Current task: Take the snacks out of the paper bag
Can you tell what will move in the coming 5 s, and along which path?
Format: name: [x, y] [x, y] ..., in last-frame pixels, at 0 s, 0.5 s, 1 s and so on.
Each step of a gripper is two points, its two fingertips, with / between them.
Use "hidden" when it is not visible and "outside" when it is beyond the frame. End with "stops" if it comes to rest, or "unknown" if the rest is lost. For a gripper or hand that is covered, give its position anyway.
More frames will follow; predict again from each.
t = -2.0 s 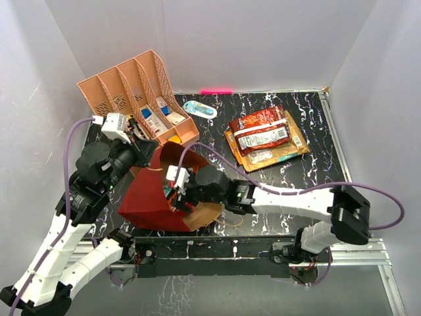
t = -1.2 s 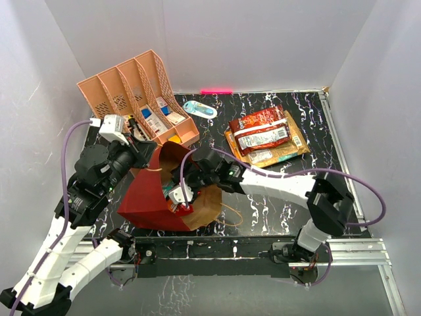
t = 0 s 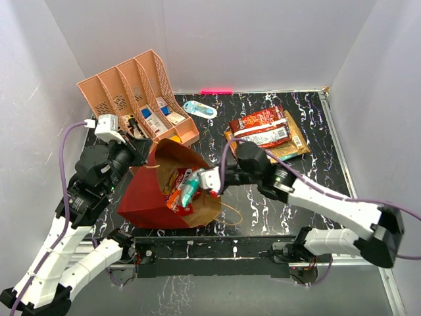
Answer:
teal candy packet: [190, 188] [225, 167] [259, 122] [250, 116] [255, 127] [260, 133] stops
robot's right gripper: [196, 174]/[196, 173] [233, 149]/[234, 149] [266, 121]/[266, 121] [257, 112]/[257, 112] [270, 121]/[270, 121] [277, 136]/[277, 136] [280, 127]/[292, 135] [239, 141]/[254, 139] [202, 198]/[195, 173] [194, 183]/[183, 169] [191, 180]/[180, 169]

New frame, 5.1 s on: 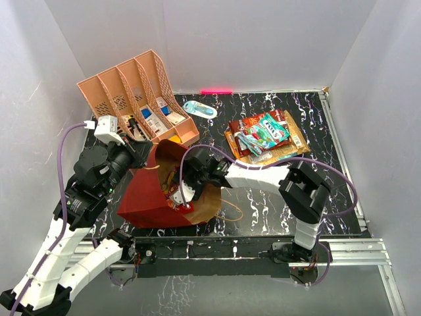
orange Fox's candy packet: [176, 183] [174, 182] [177, 169] [212, 154] [244, 131] [270, 114] [269, 119] [265, 121] [263, 122] stops
robot's left gripper: [150, 142]/[150, 142] [150, 143]/[150, 143] [150, 143]/[150, 143] [150, 142]/[150, 142] [151, 142]/[151, 142] [149, 142]/[149, 142] [147, 144]/[147, 144] [146, 144]/[146, 144] [150, 144]/[150, 144] [158, 152]/[158, 152] [169, 160]/[169, 160]
robot's right gripper: [189, 180]/[178, 170] [181, 174]/[180, 173] [184, 164]/[184, 163] [226, 160]/[227, 159] [258, 137]/[259, 137] [268, 118]/[269, 117] [268, 118]/[268, 117] [258, 130]/[262, 126] [249, 137]/[267, 128] [225, 155]/[244, 145] [197, 205]/[203, 192]

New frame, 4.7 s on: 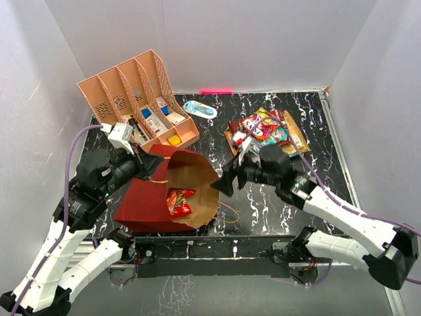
small red snack packet: [180, 202] [179, 204] [177, 204] [176, 205] [176, 205] hidden [184, 193] [209, 180] [255, 127] [268, 112] [273, 118]
robot's left gripper: [163, 157]/[163, 157] [170, 161]/[170, 161] [168, 165]/[168, 165] [167, 165]/[167, 165] [167, 164]/[167, 164] [167, 161]/[167, 161] [163, 156]/[163, 156] [161, 152]/[161, 152] stops
robot's right gripper: [211, 183]/[221, 168] [184, 213]/[189, 201] [164, 220]/[170, 200] [192, 217]/[188, 195] [186, 206]/[175, 190] [181, 198]/[178, 193] [183, 184]/[183, 183] [215, 180]/[215, 179] [272, 131]/[272, 131] [279, 112]/[280, 112] [277, 126]/[278, 125]

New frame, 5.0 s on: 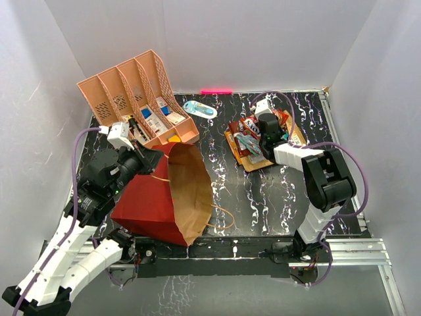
orange Fox's candy packet: hidden hidden [165, 207] [165, 207] [164, 207] [164, 207] [164, 207] hidden [175, 201] [192, 192] [214, 163]
yellow M&M's packet: hidden hidden [163, 221] [163, 221] [162, 223] [162, 223] [162, 223] hidden [167, 214] [174, 205] [177, 204]
robot's left gripper: [162, 151]/[162, 151] [163, 151]/[163, 151] [161, 155]/[161, 155] [159, 163]/[159, 163] [159, 165]/[159, 165] [160, 166]/[160, 166] [159, 166]/[159, 166] [158, 166]/[158, 166] [158, 166]/[158, 166] [159, 164]/[159, 164] [160, 162]/[160, 162]
robot's right gripper: [277, 126]/[278, 125] [266, 128]/[284, 123] [238, 147]/[256, 138] [206, 201]/[211, 187] [177, 215]/[179, 202] [181, 214]/[179, 192] [165, 213]/[155, 196] [161, 207]/[160, 205] [176, 189]/[176, 189] [197, 181]/[197, 181] [228, 145]/[229, 145]

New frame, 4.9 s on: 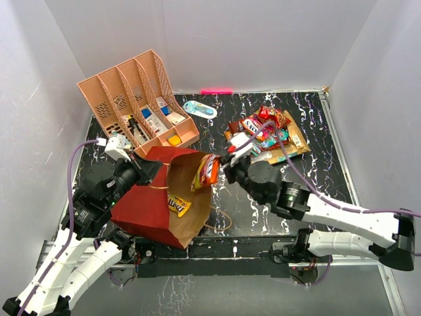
small red snack packet: [272, 118] [272, 118] [272, 118] [272, 118] [287, 131] [291, 134] stops
orange Fox's candy packet: [206, 172] [265, 111] [252, 111] [259, 98] [271, 115] [274, 118] stops
yellow M&M's packet: [177, 204] [177, 202] [177, 202] [177, 202] [176, 202] [176, 202] [175, 203] [173, 204] [171, 204] [168, 205] hidden
robot's left gripper: [161, 162]/[161, 162] [161, 160]/[161, 160] [160, 160]/[160, 160] [160, 160]/[160, 160] [158, 161]/[158, 161] [159, 161]/[159, 161] [160, 164]/[160, 164] [159, 168]/[159, 168] [161, 170]/[161, 170] stops
robot's right gripper: [219, 156]/[219, 156] [280, 102]/[281, 102] [264, 103]/[265, 103] [273, 89]/[273, 89] [278, 134]/[279, 134] [266, 131]/[281, 129] [261, 130]/[279, 127] [199, 212]/[198, 192] [180, 212]/[172, 195] [174, 212]/[167, 199] [167, 196]/[167, 195]

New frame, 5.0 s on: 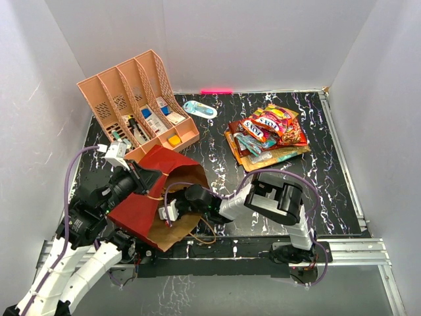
red paper bag: [159, 196] [161, 187] [162, 187] [163, 191] [164, 189] [178, 185] [181, 183] [179, 183] [180, 183] [181, 182] [191, 176]
yellow M&M's packet: hidden hidden hidden [193, 194] [231, 119] [269, 106] [276, 109] [275, 113] stops
robot's left gripper: [160, 172]/[160, 172] [154, 183]/[154, 183] [168, 170]/[168, 170] [156, 168]/[156, 168] [158, 163]/[158, 163] [167, 148]/[167, 148] [167, 147]/[167, 147] [168, 150]/[168, 150] [168, 150]/[168, 150] [169, 149]/[169, 149] [188, 135]/[188, 135]
robot's right gripper: [167, 196]/[167, 195] [186, 183]/[186, 182] [214, 168]/[215, 168] [200, 200]/[200, 199] [239, 125]/[239, 125] [281, 115]/[282, 115] [277, 108]/[278, 108] [282, 117]/[282, 117] [284, 122]/[285, 123] [283, 122]/[289, 127] [266, 113]/[282, 119]

